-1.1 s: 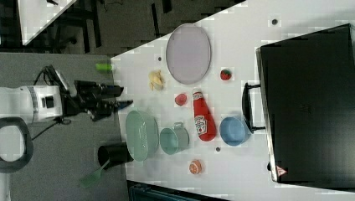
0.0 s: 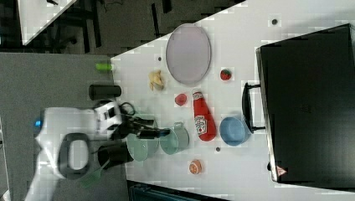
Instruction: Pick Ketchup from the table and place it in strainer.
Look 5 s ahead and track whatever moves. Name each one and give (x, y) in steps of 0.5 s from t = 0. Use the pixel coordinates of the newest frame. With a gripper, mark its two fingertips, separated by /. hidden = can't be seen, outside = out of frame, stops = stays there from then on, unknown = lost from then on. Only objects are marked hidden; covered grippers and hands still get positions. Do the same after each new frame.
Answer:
red ketchup bottle: (204, 118) (204, 118) (204, 118) (204, 118) (195, 119) (181, 122) (156, 123) (134, 124) (137, 130) (139, 136) (141, 139)
black robot gripper: (170, 132)/(155, 122) (181, 122)/(181, 121) (193, 118)/(198, 119) (204, 117)/(208, 119) (199, 119)/(200, 121) (186, 123)/(182, 125) (162, 125)/(155, 127) (140, 127)/(133, 129) (142, 134)/(137, 136) (145, 140)/(140, 142) (144, 138)/(139, 141)

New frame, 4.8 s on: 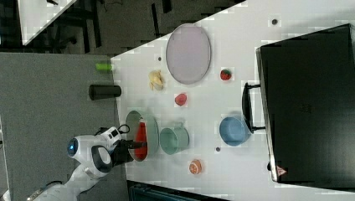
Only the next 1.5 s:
black robot gripper: (146, 144)/(142, 145) (141, 130)/(134, 134) (136, 116)/(125, 122) (133, 108)/(120, 115)

